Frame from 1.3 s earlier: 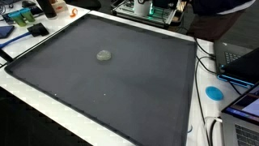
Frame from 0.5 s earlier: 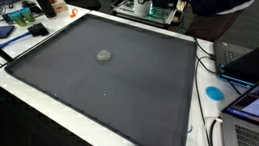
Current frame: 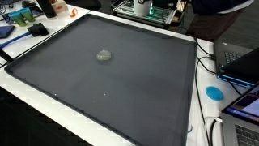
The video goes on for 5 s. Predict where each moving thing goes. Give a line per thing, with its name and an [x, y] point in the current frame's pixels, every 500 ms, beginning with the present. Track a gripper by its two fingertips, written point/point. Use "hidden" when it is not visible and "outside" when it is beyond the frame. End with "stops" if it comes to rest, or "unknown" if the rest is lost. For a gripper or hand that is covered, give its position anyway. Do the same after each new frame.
teal measuring scoop: hidden hidden hidden hidden hidden hidden [67, 5] [85, 26] [95, 37] [101, 46] [102, 50]
gripper: outside outside outside outside outside outside outside [90, 11]/[103, 17] [97, 22]/[109, 28] [102, 30]/[115, 36] [102, 33]/[115, 39]

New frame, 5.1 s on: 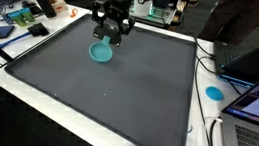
teal measuring scoop: [102, 51] [99, 51] [97, 51] [93, 50] [88, 49] [80, 47] [69, 43] [60, 38] [56, 35] [57, 34] [59, 32]
gripper: [102, 34]/[114, 39] [100, 35]/[113, 40] [99, 34]/[112, 40] [98, 34]/[112, 39] [94, 33]/[108, 37] [90, 32]/[104, 35] [83, 30]/[96, 31] [77, 28]/[88, 27] [73, 28]/[83, 25] stops

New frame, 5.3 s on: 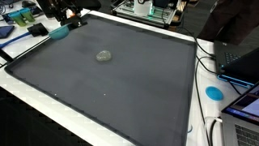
teal measuring scoop: [60, 32] [63, 32] [67, 33] [73, 35] [83, 34] [86, 26] [88, 19] [90, 16] [94, 25] [101, 38] [105, 43]
gripper: [73, 28]/[81, 25] [75, 29]/[83, 25] [77, 30]/[85, 26] [79, 30]/[88, 27] [82, 28]/[92, 25] [82, 21]/[93, 18] [81, 9]/[94, 8] [82, 5]/[95, 4] [87, 17]/[98, 15] [91, 28]/[101, 25] [95, 33]/[104, 30]

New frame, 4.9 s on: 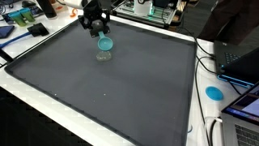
teal measuring scoop: [105, 43] [104, 45] [103, 47] [102, 49] [102, 50] [102, 50] [102, 50] [102, 51] [102, 51] [102, 50] [101, 48]
gripper: [94, 32]/[104, 29] [94, 37]/[103, 34] [92, 38]/[102, 36] [92, 38]/[101, 36] [93, 39]/[101, 37] [93, 40]/[102, 37] [93, 40]/[101, 37] [93, 40]/[102, 37] [93, 40]/[101, 37] [92, 40]/[101, 37] [90, 39]/[99, 35]

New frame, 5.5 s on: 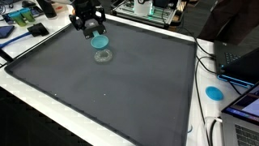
teal measuring scoop: [100, 41] [104, 38] [111, 43] [115, 48] [116, 51] [118, 53] [118, 56] [117, 58] [114, 59] [107, 60] [95, 62]
gripper: [89, 33]/[99, 30] [93, 29]/[105, 26] [101, 33]/[114, 32] [104, 36]/[117, 37] [105, 38]/[117, 39] [106, 39]/[119, 41] [108, 42]/[120, 43] [107, 44]/[119, 45] [104, 44]/[116, 45] [100, 45]/[113, 45] [92, 46]/[105, 46]

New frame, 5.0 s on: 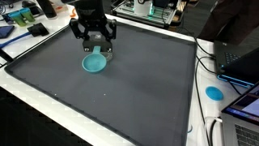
teal measuring scoop: [95, 62] [75, 57] [56, 51] [45, 41] [46, 37] [51, 35] [52, 32] [53, 29] [59, 29] [67, 32] [72, 33]
gripper: [92, 46]/[105, 46] [82, 45]/[95, 44] [74, 40]/[84, 37] [68, 35]/[75, 29] [69, 35]/[76, 28] [72, 36]/[79, 28] [71, 35]/[78, 28] [72, 32]/[79, 24] [74, 28]/[81, 20] [79, 30]/[87, 24] [82, 33]/[91, 29]

